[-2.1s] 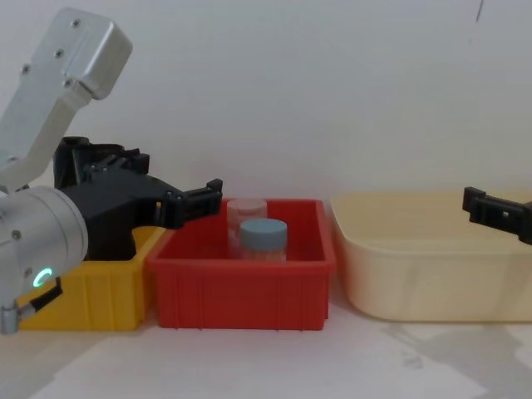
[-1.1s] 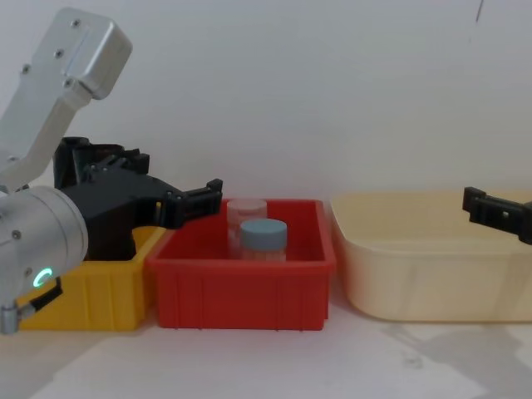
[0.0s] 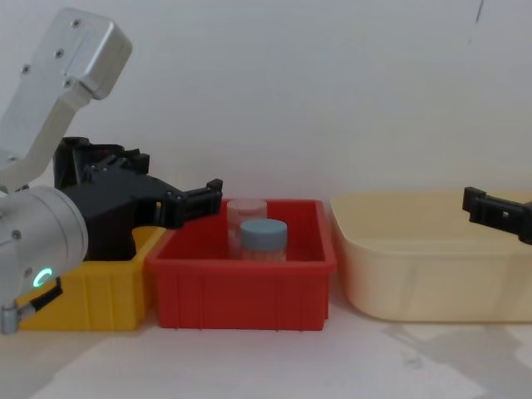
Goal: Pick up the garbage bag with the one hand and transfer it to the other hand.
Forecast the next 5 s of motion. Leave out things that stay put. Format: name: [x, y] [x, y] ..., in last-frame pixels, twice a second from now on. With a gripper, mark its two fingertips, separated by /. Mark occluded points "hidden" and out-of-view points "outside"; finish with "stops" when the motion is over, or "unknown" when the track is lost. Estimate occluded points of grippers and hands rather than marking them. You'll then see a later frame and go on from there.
robot's left gripper: [153, 160]/[222, 188] [153, 160]/[222, 188] [153, 160]/[222, 188] [131, 174]/[202, 197] [81, 189]/[154, 201] [49, 169]/[122, 175] [46, 167]/[116, 173] [63, 173]/[129, 180] [84, 176]/[146, 184] [95, 177]/[148, 184] [107, 178]/[138, 183]

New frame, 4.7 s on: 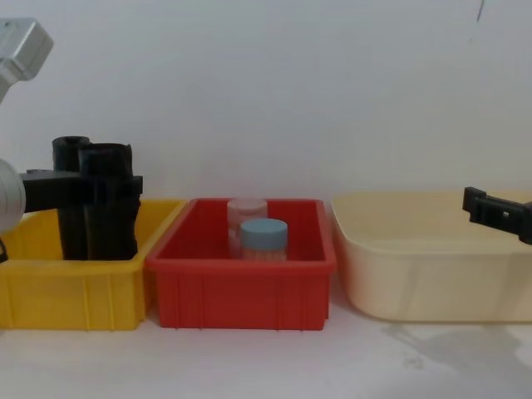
black garbage bag roll: [111, 222] [115, 212] [122, 177] [150, 121] [192, 87] [241, 85] [269, 93] [281, 102] [291, 104] [302, 106] [310, 108]
robot's left gripper: [101, 177]/[143, 183] [109, 177]/[138, 182] [119, 134]/[147, 138] [142, 60]/[169, 63] [185, 22]/[213, 21] [236, 17]/[264, 12] [264, 22]/[291, 15] [276, 39]/[303, 32] [287, 45]/[313, 37] [295, 46]/[321, 36] [314, 55]/[339, 41]
robot's right gripper: [467, 194]/outside [463, 186]/outside [431, 115]/[499, 112] [397, 64]/[458, 63] [362, 71]/[419, 63] [325, 78]/[380, 67] [301, 87]/[355, 78] [300, 97]/[351, 90] [291, 117]/[340, 109] [277, 134]/[324, 125] [268, 151]/[315, 138]

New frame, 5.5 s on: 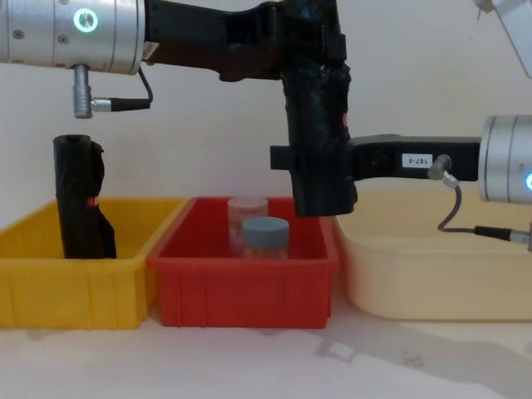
black garbage bag roll: [318, 109] [322, 104] [343, 88] [375, 67] [402, 71] [387, 159] [432, 236] [499, 243] [506, 243] [501, 243] [501, 243]
robot's left gripper: [321, 63]/[345, 48] [323, 65]/[352, 49] [307, 71]/[357, 41] [273, 55]/[326, 16] [231, 52]/[283, 12] [197, 75]/[252, 46] [185, 83]/[240, 57] [181, 85]/[237, 61] stops
robot's right gripper: [270, 152]/[306, 143] [277, 152]/[301, 146] [291, 121]/[314, 120] [328, 82]/[351, 86] [357, 99]/[380, 103] [375, 103]/[410, 113] [387, 87]/[438, 106] [377, 62]/[429, 79] [321, 71]/[373, 81] [245, 113]/[300, 112] [211, 154]/[268, 149]

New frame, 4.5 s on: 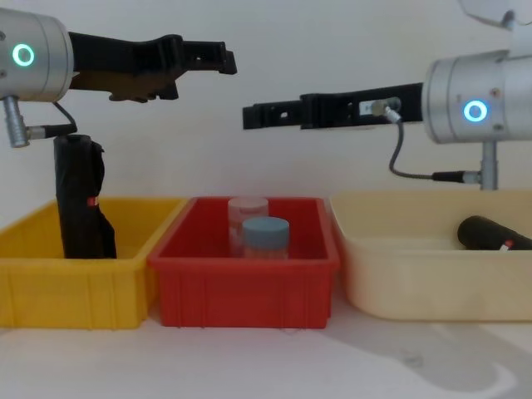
toothpick jar with blue lid: [266, 258] [266, 258] [266, 258] [266, 258] [266, 258] [266, 258] [266, 258] [266, 258] [259, 259] [255, 259] [261, 230]
robot's right gripper: [245, 113]/[300, 112] [211, 154]/[268, 149] [183, 168]/[241, 162] [170, 176]/[228, 169] [189, 195]/[242, 180] [205, 203]/[255, 184] [220, 218]/[268, 198] [224, 228]/[271, 204] [224, 238]/[267, 213] [224, 232]/[254, 215] [231, 207]/[261, 189]

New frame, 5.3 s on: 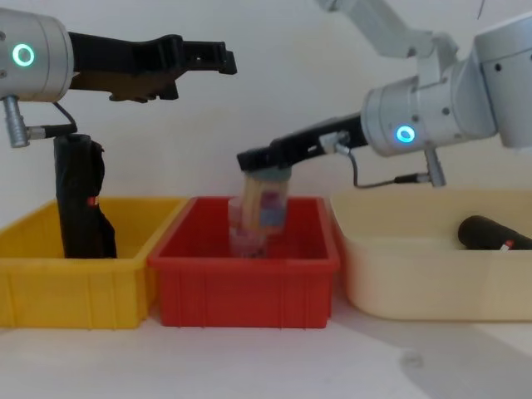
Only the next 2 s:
toothpick jar with blue lid: [266, 192] [321, 176] [377, 161] [386, 187] [365, 241]
robot's left gripper: [179, 86]/[235, 62] [179, 86]/[235, 62] [179, 86]/[235, 62] [179, 86]/[235, 62] [191, 85]/[246, 64]
robot's right gripper: [239, 160]/[271, 145] [281, 86]/[316, 81] [366, 78]/[402, 77] [378, 95]/[429, 93] [353, 93]/[407, 85]

